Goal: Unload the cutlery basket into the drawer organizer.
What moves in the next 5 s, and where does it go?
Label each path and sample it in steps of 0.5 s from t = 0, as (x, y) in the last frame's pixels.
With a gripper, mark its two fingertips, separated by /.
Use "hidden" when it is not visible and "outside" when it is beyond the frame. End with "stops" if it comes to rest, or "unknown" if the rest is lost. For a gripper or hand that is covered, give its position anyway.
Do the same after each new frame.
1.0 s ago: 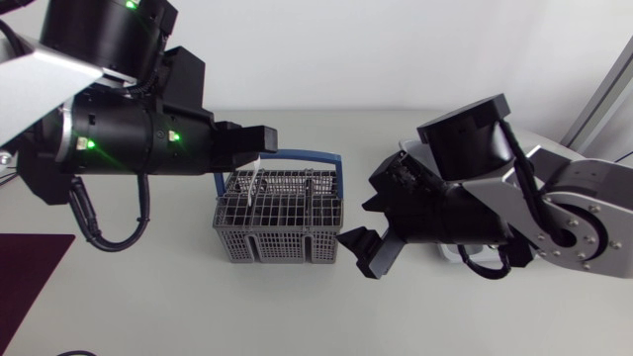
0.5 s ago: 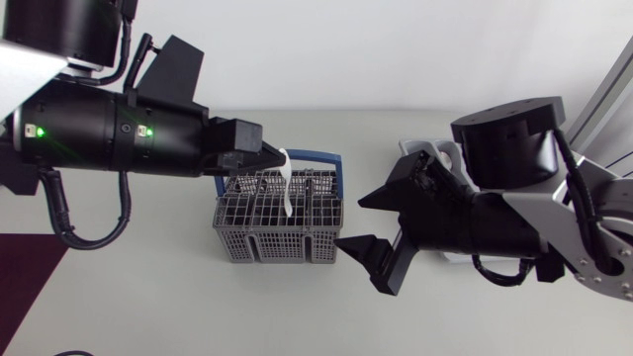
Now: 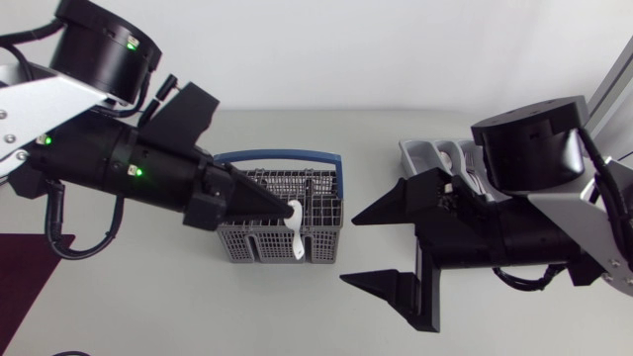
white plastic spoon: (295, 227) (309, 247) (322, 263) (327, 265) (333, 267) (375, 250) (440, 221) (484, 225) hidden hidden hidden
robot's left gripper: (289, 223)/(291, 225) (298, 263)/(299, 267) (320, 261)/(321, 265) (329, 257)/(330, 261) (332, 257)/(333, 262) (317, 166)/(350, 191) (278, 164)/(320, 185) (252, 175)/(294, 196) (245, 183)/(288, 205) (232, 179)/(274, 199) (205, 180)/(246, 200)
robot's right gripper: (338, 283)/(352, 224) (339, 309)/(340, 246) (332, 312)/(326, 257) (330, 285)/(326, 264) (330, 278)/(330, 275) (360, 251)/(360, 250) (435, 224)/(435, 224) (490, 229)/(490, 229) (516, 235)/(516, 235) (517, 249)/(524, 230) (487, 241)/(505, 197)

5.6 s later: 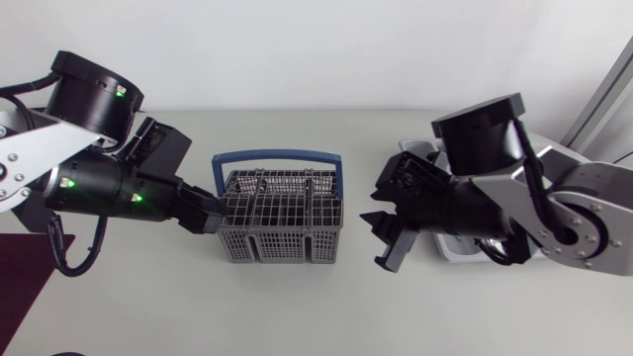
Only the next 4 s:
robot's left gripper: (211, 210)/(236, 224) (231, 217)/(239, 221) (240, 223)/(246, 227) (241, 219)/(247, 222) (225, 198)/(232, 202) (171, 183)/(209, 197) (103, 172)/(154, 188) (72, 187)/(131, 202) (78, 211)/(135, 219)
robot's right gripper: (361, 220)/(372, 199) (332, 212)/(333, 211) (329, 209)/(329, 209) (329, 206)/(329, 206) (348, 180)/(349, 180) (399, 190)/(434, 157) (451, 194)/(498, 162) (482, 200)/(540, 174) (491, 216)/(550, 206)

